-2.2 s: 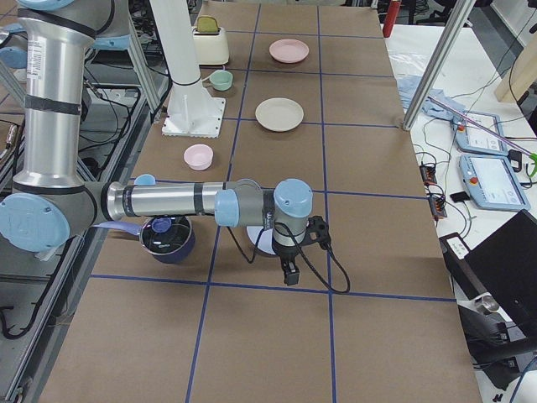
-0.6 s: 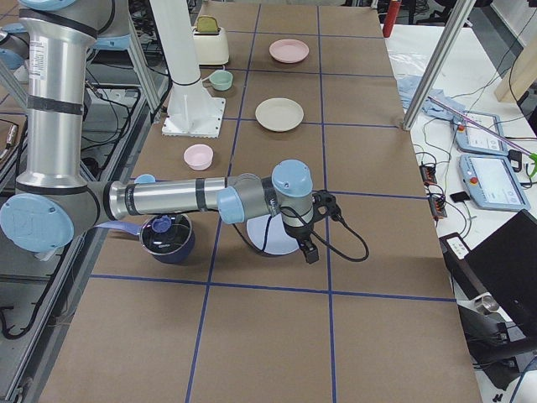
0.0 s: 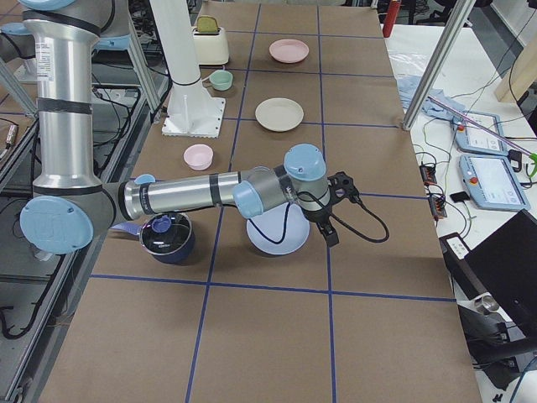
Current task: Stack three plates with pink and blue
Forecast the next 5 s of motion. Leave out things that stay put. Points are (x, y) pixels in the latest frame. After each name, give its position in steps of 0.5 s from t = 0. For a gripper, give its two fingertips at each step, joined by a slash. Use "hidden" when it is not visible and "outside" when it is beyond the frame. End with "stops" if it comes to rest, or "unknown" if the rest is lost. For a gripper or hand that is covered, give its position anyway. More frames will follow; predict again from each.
pink plate: (289, 51) (289, 51) (289, 51) (289, 51) (289, 51) (286, 51) (284, 57) (284, 72) (284, 86) (282, 96) (281, 106)
robot's left gripper: outside (318, 6)/(310, 12) (303, 27)/(297, 32) (296, 37)/(291, 43) (293, 42)/(290, 45) (292, 45)/(291, 45) (292, 46)/(291, 46) (300, 49)/(300, 49) (293, 74)/(292, 74) (283, 90)/(283, 90) (285, 92)/(285, 94)
robot's right gripper: (316, 219)/(330, 242) (322, 204)/(336, 227) stops

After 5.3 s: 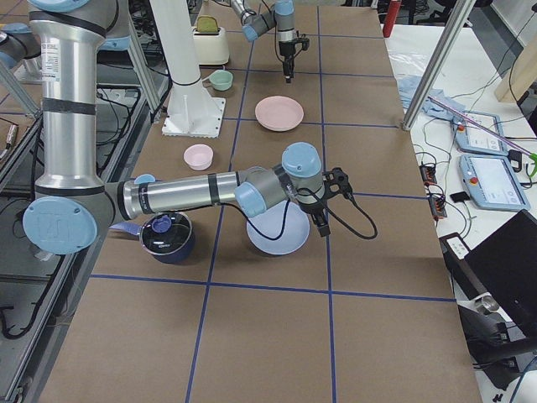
blue plate: (278, 227) (278, 227) (278, 227) (278, 227) (283, 219) (298, 195) (313, 172) (305, 142) (292, 110) (283, 111) (280, 112)
robot's left gripper: (291, 82)/(289, 86) (298, 58)/(292, 64) (298, 54)/(292, 60) (298, 54)/(292, 60) (298, 54)/(292, 60) (299, 53)/(293, 59) (306, 34)/(299, 40) (307, 16)/(300, 23) (307, 9)/(302, 17) stops
robot's right gripper: (313, 208)/(324, 232) (290, 219)/(295, 243) (278, 237)/(282, 260) (277, 247)/(279, 256) (278, 252)/(279, 255) (290, 237)/(291, 239) (317, 199)/(318, 200) (319, 150)/(319, 150) (294, 123)/(294, 124) (281, 119)/(281, 122) (290, 108)/(289, 121)

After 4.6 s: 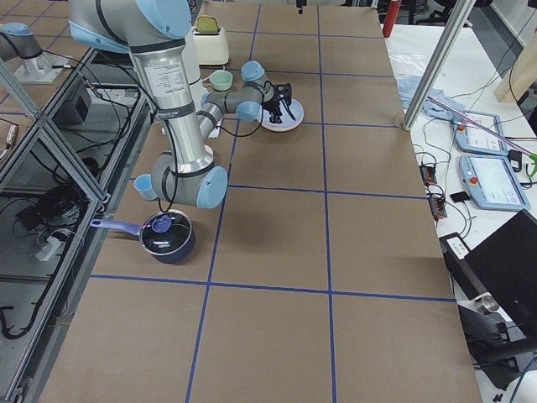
robot's left gripper: (304, 11)/(300, 18) (303, 11)/(300, 18) (301, 4)/(298, 12) outside outside outside outside outside/(296, 0) outside/(296, 0) outside/(294, 2) outside/(290, 4)
robot's right gripper: (281, 117)/(281, 123) (296, 109)/(295, 124) (322, 139)/(328, 155) (327, 196)/(337, 218) (297, 246)/(308, 272) (287, 258)/(297, 286) (283, 262)/(291, 291) (283, 261)/(291, 290) (285, 260)/(293, 288) stops

